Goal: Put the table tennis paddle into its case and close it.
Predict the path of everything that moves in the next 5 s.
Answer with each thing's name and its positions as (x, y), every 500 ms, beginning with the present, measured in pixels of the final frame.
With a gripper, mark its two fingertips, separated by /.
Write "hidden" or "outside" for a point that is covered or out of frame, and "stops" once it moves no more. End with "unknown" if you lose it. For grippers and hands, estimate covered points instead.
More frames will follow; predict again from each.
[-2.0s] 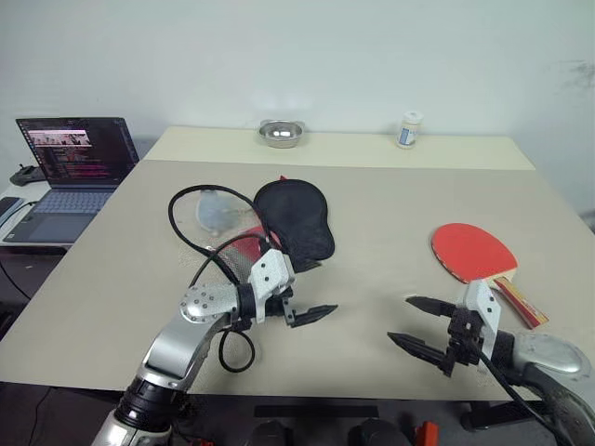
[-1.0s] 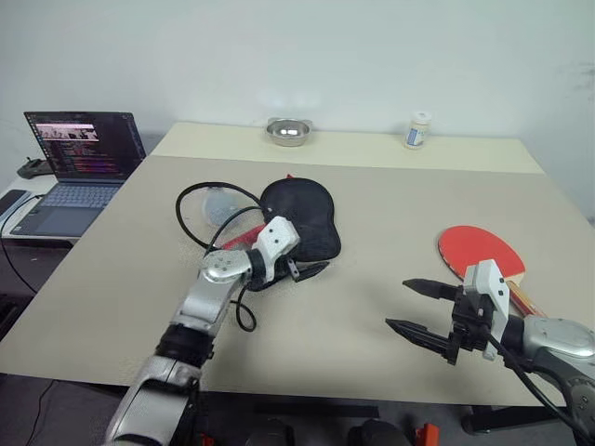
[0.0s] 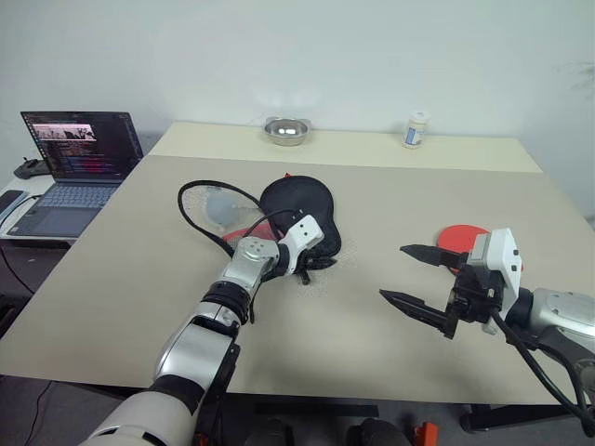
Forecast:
red and black paddle case: (264, 228) (289, 231) (308, 243) (320, 252) (311, 254) (311, 254) (307, 254) (308, 250) (334, 250) (340, 256) (342, 256)
blue and white plush zipper charm: (223, 207) (240, 203) (262, 205) (276, 207) (271, 208) (271, 208) (264, 210) (264, 210) (283, 211) (289, 212) (291, 213)
left gripper: (337, 261)/(326, 247) (333, 276)/(328, 267) (347, 302)/(341, 284) (362, 323)/(353, 294) (336, 326)/(327, 292) (297, 301)/(300, 269) (300, 275)/(301, 243) (310, 273)/(309, 242) (321, 273)/(322, 240) (327, 271)/(328, 240) (334, 272)/(334, 241)
right gripper: (379, 291)/(400, 248) (391, 282)/(414, 240) (399, 293)/(420, 250) (403, 302)/(422, 259) (383, 268)/(410, 244) (357, 284)/(383, 274) (358, 273)/(372, 266) (369, 269)/(373, 263) (401, 260)/(405, 254) (408, 265)/(412, 259) (464, 271)/(496, 266)

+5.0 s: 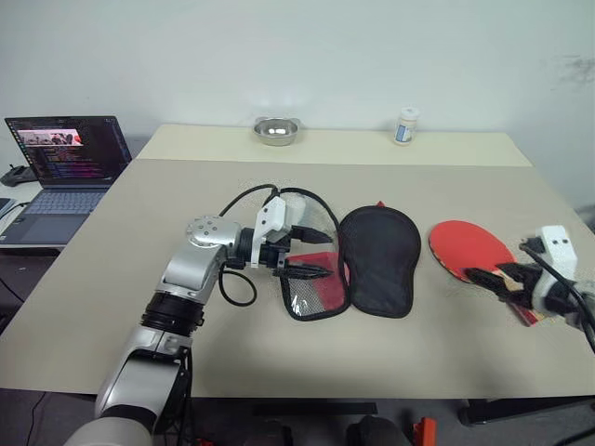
red table tennis paddle: (482, 265) (482, 265) (480, 261) (482, 253) (439, 184) (407, 211) (375, 238) (373, 244) (373, 244) (376, 245) (378, 246)
left gripper: (334, 272)/(334, 241) (337, 273)/(337, 242) (334, 276)/(335, 244) (331, 274)/(330, 243) (323, 270)/(321, 240) (323, 270)/(321, 240) (323, 270)/(321, 240) (323, 270)/(321, 240) (297, 261)/(291, 232) (253, 282)/(247, 256) (298, 259)/(292, 234)
right gripper: (464, 271)/(496, 266) (483, 290)/(516, 284) (482, 284)/(513, 281) (490, 282)/(506, 277) (443, 224)/(458, 222) (409, 248)/(424, 244) (376, 271)/(390, 266) (360, 260)/(388, 257) (371, 268)/(399, 239) (404, 267)/(426, 227) (414, 278)/(433, 237)

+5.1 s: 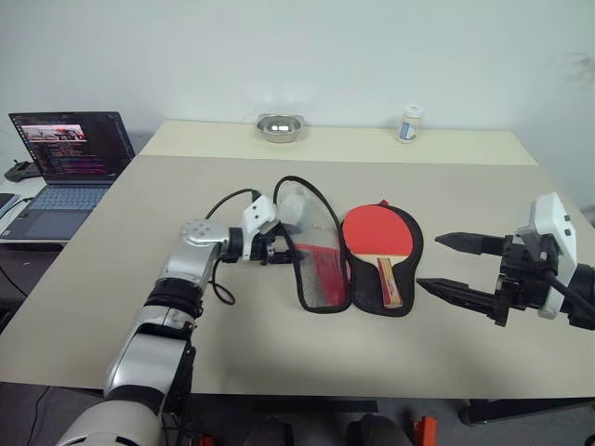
red table tennis paddle: (378, 246) (378, 246) (378, 246) (378, 246) (367, 248) (349, 251) (331, 255) (333, 279) (337, 294) stops
red and black paddle case: (348, 250) (379, 256) (379, 256) (379, 256) (369, 257) (351, 260) (334, 263) (335, 293) (339, 310) stops
blue and white plush zipper charm: (294, 211) (294, 211) (294, 211) (294, 211) (291, 212) (285, 214) (280, 216) (279, 225) (282, 233) stops
left gripper: (307, 255)/(301, 230) (378, 244)/(368, 220) (352, 245)/(343, 219) (328, 252)/(321, 224) (317, 263)/(312, 234) (307, 279)/(303, 249) (297, 295)/(295, 264) (297, 302)/(298, 271) stops
right gripper: (416, 280)/(434, 239) (430, 273)/(452, 236) (411, 258)/(441, 240) (395, 264)/(423, 257) (382, 267)/(406, 262) (366, 270)/(381, 265) (350, 273)/(355, 269) (353, 302)/(359, 297) (357, 320)/(363, 314) (365, 327)/(378, 319) (353, 312)/(376, 296)

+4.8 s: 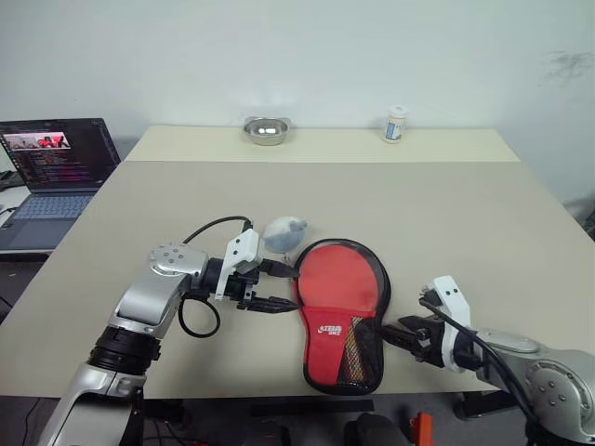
red table tennis paddle: (339, 298) (339, 298) (339, 298) (339, 298) (339, 298) (339, 298) (339, 298) (348, 299) (351, 301) stops
red and black paddle case: (341, 314) (341, 314) (341, 314) (341, 314) (341, 314) (341, 314) (341, 314) (350, 316) (352, 317) stops
blue and white plush zipper charm: (284, 235) (284, 235) (284, 234) (284, 232) (288, 233) (288, 233) (290, 233) (307, 232) (340, 221) (373, 210) (416, 220)
left gripper: (300, 307)/(300, 275) (301, 301)/(297, 267) (298, 252)/(283, 223) (302, 249)/(284, 222) (306, 251)/(287, 224) (304, 246)/(290, 225) (303, 242)/(292, 227) (313, 239)/(304, 226) (346, 231)/(339, 218) (379, 224)/(375, 210) (416, 234)/(417, 218)
right gripper: (375, 330)/(398, 320) (321, 285)/(343, 260) (312, 307)/(334, 280) (310, 307)/(333, 280) (313, 305)/(335, 278) (313, 306)/(336, 278) (314, 306)/(337, 278) (322, 307)/(345, 279) (328, 314)/(351, 285) (334, 321)/(358, 291) (336, 323)/(359, 294)

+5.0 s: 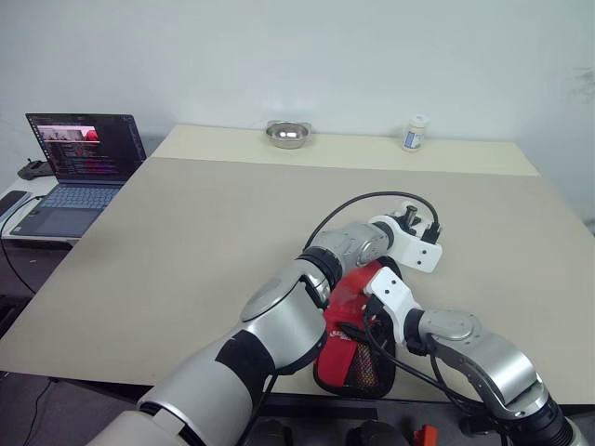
blue and white plush zipper charm: (416, 220) (432, 244) (430, 262) (424, 261) (425, 259) (428, 257) (429, 256) (429, 256) (434, 263) (436, 331) (437, 419)
left gripper: (416, 234)/(417, 218) (427, 256)/(434, 241) (425, 269)/(435, 256) (427, 276)/(437, 236) (406, 269)/(412, 227) (379, 260)/(382, 221) (377, 287)/(371, 251) (381, 294)/(372, 261) (383, 295)/(374, 264) (388, 298)/(380, 267) (396, 301)/(388, 270)
right gripper: (336, 323)/(359, 294) (335, 323)/(358, 294) (334, 323)/(357, 294) (331, 323)/(354, 294) (352, 322)/(374, 289) (380, 322)/(401, 284) (413, 272)/(442, 246) (416, 265)/(443, 245) (430, 269)/(447, 254) (438, 338)/(451, 324) (443, 429)/(453, 415)

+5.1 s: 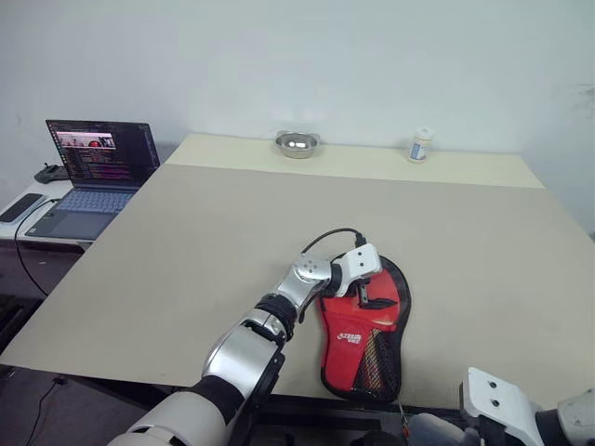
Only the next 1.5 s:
blue and white plush zipper charm: (438, 436) (435, 427) (403, 428) (385, 428)
left gripper: (398, 302)/(390, 270) (399, 302)/(390, 270) (365, 294)/(356, 260) (331, 285)/(321, 249)
right gripper: (444, 444)/(454, 432) (435, 441)/(443, 405) (429, 361)/(438, 326) (424, 276)/(439, 256)

